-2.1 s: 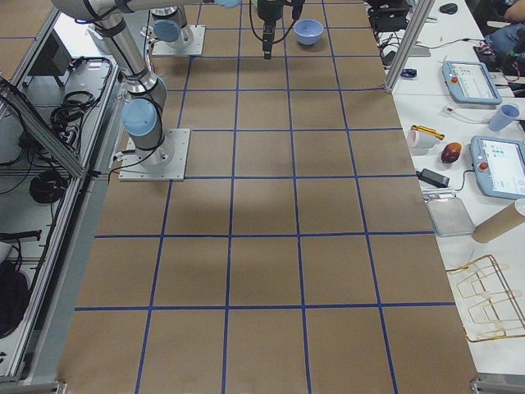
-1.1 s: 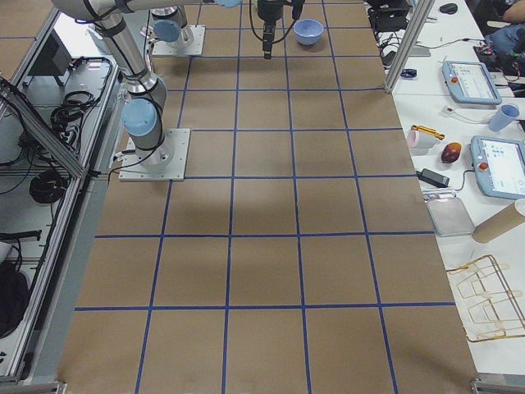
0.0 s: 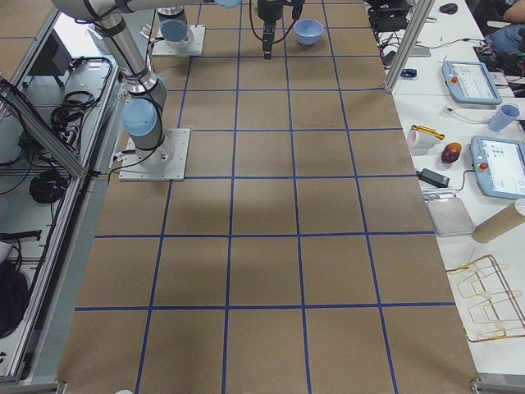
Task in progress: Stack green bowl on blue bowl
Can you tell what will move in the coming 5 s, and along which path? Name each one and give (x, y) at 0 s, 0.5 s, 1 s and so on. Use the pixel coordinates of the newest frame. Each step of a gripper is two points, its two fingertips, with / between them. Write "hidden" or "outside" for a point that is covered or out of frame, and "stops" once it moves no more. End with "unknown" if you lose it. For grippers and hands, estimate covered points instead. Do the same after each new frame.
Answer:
robot's left gripper: outside outside outside outside outside outside outside/(262, 3) outside/(259, 4) stops

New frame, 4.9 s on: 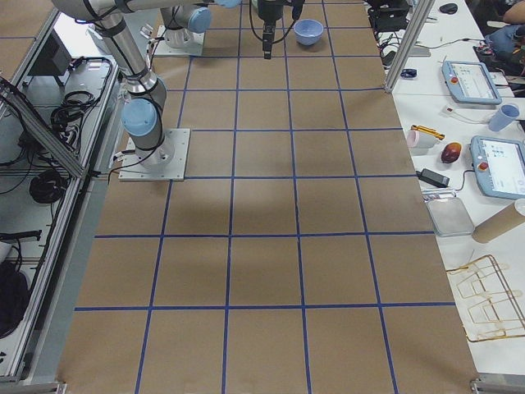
green bowl: hidden hidden hidden hidden hidden hidden hidden hidden (310, 4) (311, 8) (312, 15)
robot's left gripper: (259, 3)/(259, 4) (260, 2)/(260, 2) (261, 0)/(261, 1) outside outside outside outside outside (301, 4)/(301, 4) (303, 11)/(303, 11) (303, 15)/(303, 16)

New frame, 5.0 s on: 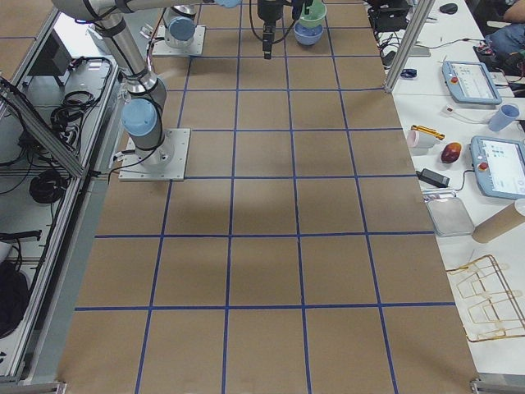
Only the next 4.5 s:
green bowl: (312, 15) (310, 17) (310, 22) stops
robot's left gripper: (303, 15)/(303, 16) (302, 18)/(302, 18) (300, 17)/(302, 20) (300, 9)/(304, 14) outside/(301, 5) outside outside stops

